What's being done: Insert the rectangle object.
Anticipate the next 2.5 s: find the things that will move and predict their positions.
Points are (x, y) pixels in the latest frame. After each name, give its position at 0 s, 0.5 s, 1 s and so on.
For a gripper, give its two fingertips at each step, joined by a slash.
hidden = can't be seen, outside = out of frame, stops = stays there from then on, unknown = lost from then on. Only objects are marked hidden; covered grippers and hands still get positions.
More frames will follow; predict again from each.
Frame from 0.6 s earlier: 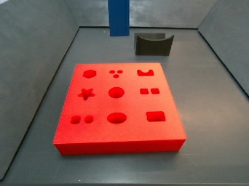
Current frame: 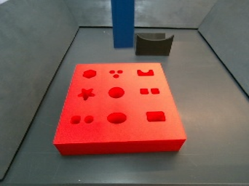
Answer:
blue rectangular peg: (123, 16) (145, 37) (164, 54) (176, 69) (169, 79) (163, 86)
robot gripper: outside (133, 50)/(164, 49) (147, 62)/(178, 60) (160, 76)/(189, 72) (154, 84)/(182, 81) (149, 89)/(176, 86)

